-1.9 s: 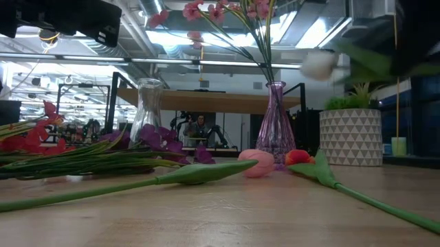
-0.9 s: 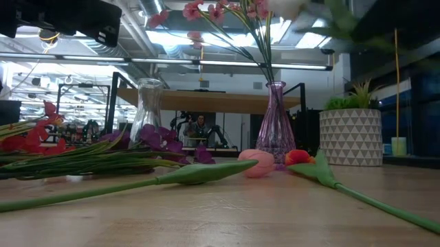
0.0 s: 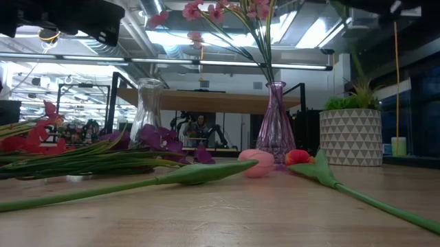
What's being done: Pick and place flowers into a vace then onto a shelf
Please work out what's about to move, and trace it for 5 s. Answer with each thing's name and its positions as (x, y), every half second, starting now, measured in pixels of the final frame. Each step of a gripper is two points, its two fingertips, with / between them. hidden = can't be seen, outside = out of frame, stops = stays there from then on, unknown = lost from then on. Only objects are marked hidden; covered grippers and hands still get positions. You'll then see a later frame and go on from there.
white tulip: (346, 24) (327, 22) (307, 21) (287, 24) (284, 25) (279, 33) (278, 40) (277, 47) (276, 54) (277, 63) (278, 67)
robot's left gripper: (123, 12)/(123, 12) (129, 17)/(129, 17) (130, 17)/(129, 17) (134, 21)/(134, 21) stops
robot's right gripper: outside outside outside outside outside (275, 13)/(275, 13) (268, 37)/(268, 37) (266, 49)/(267, 50) (269, 43)/(270, 46) (268, 51)/(270, 55) (273, 55)/(275, 61)

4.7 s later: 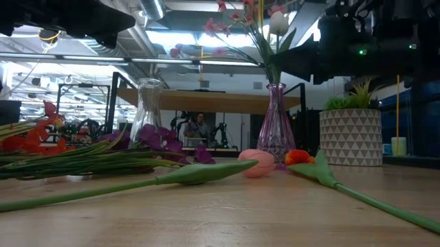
robot's left gripper: (134, 21)/(134, 21) (134, 22)/(134, 21) (130, 18)/(129, 18) (133, 23)/(132, 23) (139, 29)/(139, 29) (143, 33)/(143, 33) (133, 26)/(133, 26) (94, 67)/(94, 67) (85, 77)/(85, 77) (71, 87)/(71, 87) (72, 87)/(72, 87)
robot's right gripper: (268, 55)/(270, 60) (280, 49)/(281, 56) (312, 26)/(310, 37) (321, 26)/(319, 29) (326, 20)/(325, 21) (327, 27)/(326, 27) stops

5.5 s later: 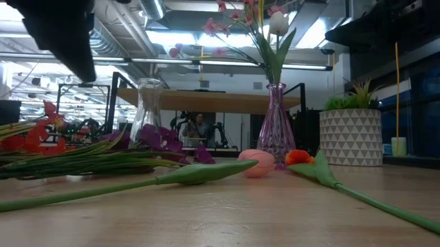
pink tulip: (165, 179) (165, 179) (165, 179) (165, 179) (168, 178) (170, 177) (177, 147) (170, 70) (162, 27) (189, 37) (207, 33)
robot's left gripper: (92, 81)/(92, 81) (127, 95)/(125, 90) (142, 158)/(139, 161) (141, 173)/(138, 175) (135, 198)/(134, 207) (121, 203)/(121, 204) (128, 163)/(128, 163) (149, 58)/(149, 58) (157, 38)/(157, 38) (208, 20)/(208, 19) outside

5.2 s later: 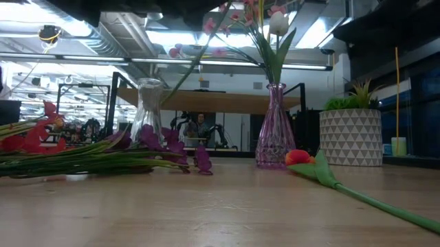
pink tulip: (214, 32) (219, 26) (233, 27) (246, 28) (250, 28) (254, 29) (256, 29) (257, 28) (275, 28) (297, 27) (312, 24)
robot's left gripper: outside outside outside outside outside outside outside outside outside outside (199, 8)/(199, 7)
robot's right gripper: (336, 25)/(335, 26) outside outside outside outside outside outside outside outside outside outside

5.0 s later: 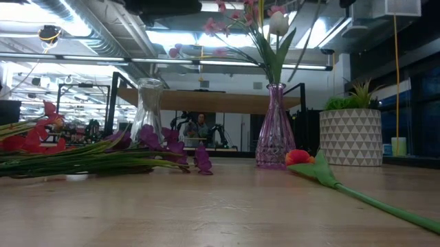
pink tulip: (313, 24) (307, 22) (299, 24) (291, 26) (282, 29) (280, 38) (279, 43) (278, 46) (278, 48) (279, 53) (281, 59)
robot's left gripper: (199, 7)/(199, 7) (200, 7)/(200, 7) (199, 7)/(199, 7) (199, 9)/(199, 9) (196, 19)/(196, 19) stops
robot's right gripper: outside outside outside (281, 9)/(281, 10) (272, 29)/(272, 29) (269, 43)/(269, 43) (269, 42)/(269, 44) (274, 52)/(272, 56) (272, 53)/(272, 53) (274, 56)/(274, 56) (276, 64)/(276, 64)

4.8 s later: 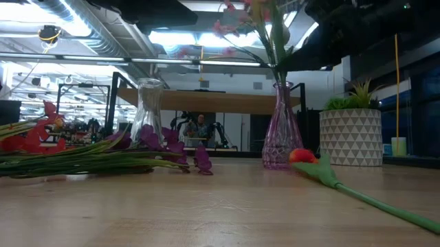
robot's left gripper: (196, 19)/(196, 19) (196, 19)/(196, 19) (196, 19)/(196, 19) (196, 19)/(196, 19) (196, 19)/(196, 19) (196, 18)/(196, 18) (190, 6)/(190, 6) (160, 11)/(160, 10) (93, 35)/(93, 34) (60, 55)/(60, 55) (52, 90)/(57, 83)
robot's right gripper: (277, 65)/(277, 66) (276, 65)/(276, 65) (277, 66)/(277, 67) (278, 66)/(276, 67) (280, 56)/(278, 61) (285, 47)/(281, 54) (304, 40)/(300, 48) (311, 41)/(311, 41) (311, 35)/(311, 35) (313, 36)/(312, 37) (314, 40)/(313, 41)

